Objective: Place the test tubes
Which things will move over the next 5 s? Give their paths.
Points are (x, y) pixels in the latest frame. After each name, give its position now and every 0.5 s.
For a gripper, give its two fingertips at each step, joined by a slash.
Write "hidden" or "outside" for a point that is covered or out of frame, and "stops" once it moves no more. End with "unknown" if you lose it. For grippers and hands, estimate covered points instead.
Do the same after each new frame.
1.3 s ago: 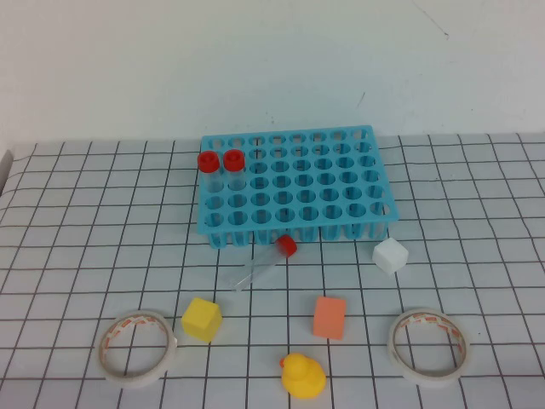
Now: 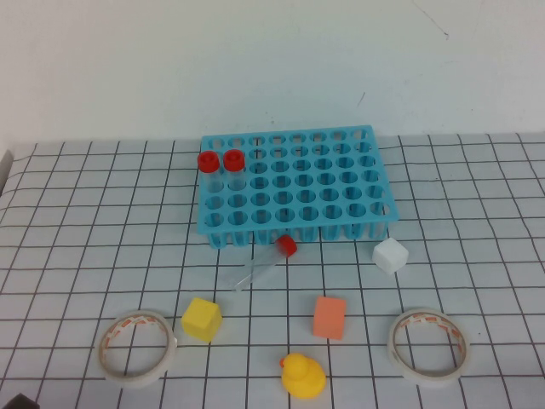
clear test tube with red cap: (262, 264) (262, 264) (262, 264) (262, 264) (262, 264) (262, 264) (270, 268) (268, 280) (319, 275) (282, 229) (255, 192)
left gripper: (37, 406)/(20, 395) (80, 371)/(74, 349) (123, 336)/(127, 304) (165, 302)/(181, 259) (242, 300)/(228, 272) (264, 295)/(244, 274) (263, 291)/(252, 271) (259, 298)/(253, 279) (297, 317)/(285, 291) (278, 286)/(284, 267) (274, 242)/(268, 229)
right gripper: outside outside outside outside outside outside outside outside outside (535, 302)/(542, 288) (386, 224)/(399, 203)

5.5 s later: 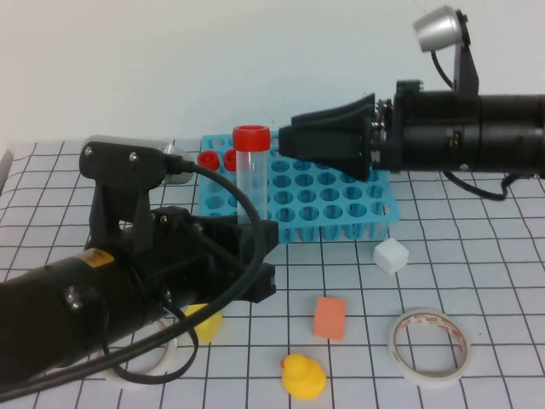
clear test tube with red cap: (252, 186) (248, 181) (248, 181) (248, 187) (263, 172) (260, 175) (261, 173) (263, 171) (317, 184) (309, 173) (286, 156)
left gripper: (274, 233)/(264, 222) (272, 228)/(261, 217) (272, 228)/(261, 217) (271, 233)/(261, 222) (265, 213)/(217, 181) (107, 320)/(99, 305) (86, 364)/(80, 354) (66, 407)/(61, 404) stops
right gripper: (280, 142)/(293, 124) (231, 155)/(248, 133) (214, 156)/(232, 136) (215, 157)/(228, 141) (231, 140)/(243, 130) (226, 144)/(238, 133) (228, 142)/(241, 131) (230, 141)/(243, 130) (288, 151)/(302, 141) (283, 144)/(300, 137) (263, 133)/(283, 129)

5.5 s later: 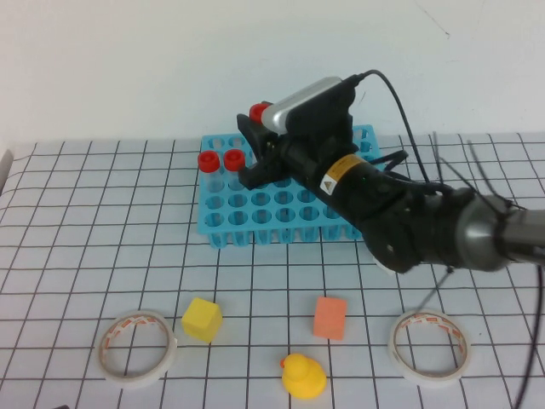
clear test tube with red cap: (263, 139) (262, 140) (266, 146) (262, 151) (259, 155) (258, 162) (259, 174) stops
right gripper: (242, 122)/(266, 122) (242, 122)/(266, 122) (247, 128)/(270, 128) (242, 134)/(266, 134) (239, 140)/(263, 139) (236, 144)/(263, 142) (235, 128)/(275, 126) (262, 29)/(307, 27) outside outside outside

